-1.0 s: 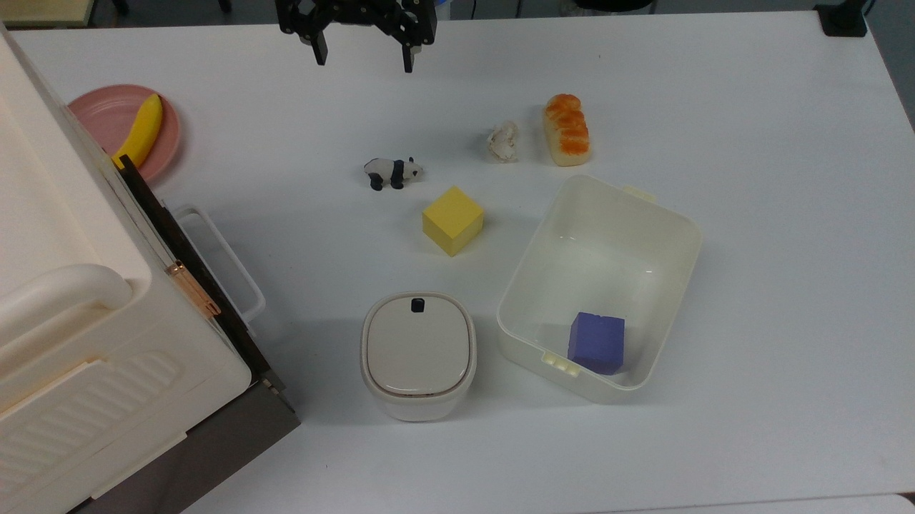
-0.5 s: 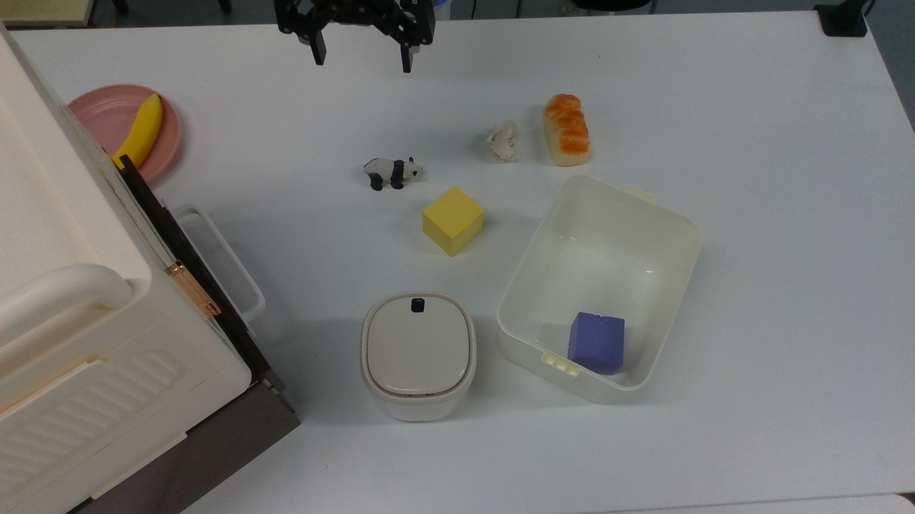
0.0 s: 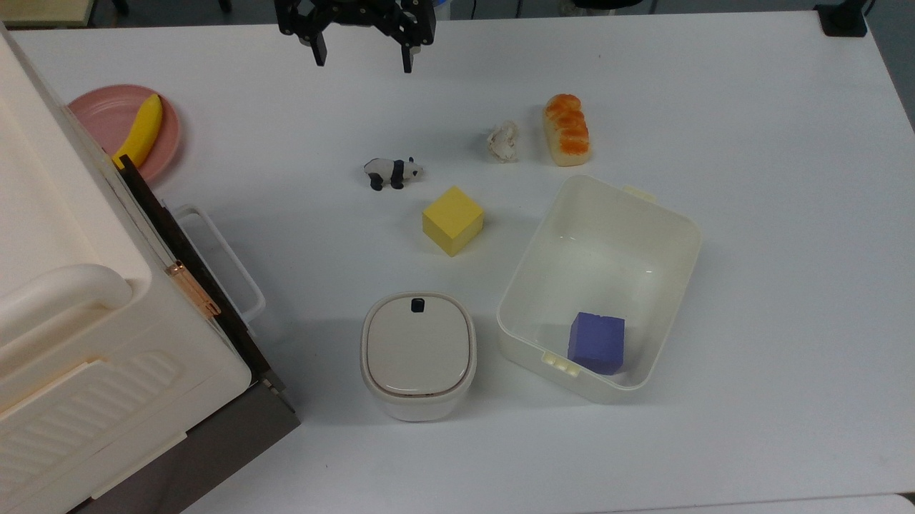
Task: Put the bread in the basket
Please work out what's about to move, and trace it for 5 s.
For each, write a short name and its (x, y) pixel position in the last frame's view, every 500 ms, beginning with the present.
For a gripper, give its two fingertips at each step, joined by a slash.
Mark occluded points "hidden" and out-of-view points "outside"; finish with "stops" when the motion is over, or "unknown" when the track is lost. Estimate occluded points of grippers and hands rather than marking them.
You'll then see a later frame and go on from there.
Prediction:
bread roll: (566, 130) (566, 130) (566, 130) (566, 130) (566, 130) (568, 129) (571, 127) (598, 121) (579, 208) (550, 310) (549, 310)
gripper: (326, 61)/(405, 67) (336, 66)/(414, 69) (399, 77)/(472, 73) (493, 98)/(559, 90) (536, 114)/(593, 103) (538, 141)/(587, 131) (557, 139)/(578, 135) (594, 130)/(619, 126) (561, 217)/(597, 220) (538, 251)/(611, 263) (477, 163)/(553, 174)

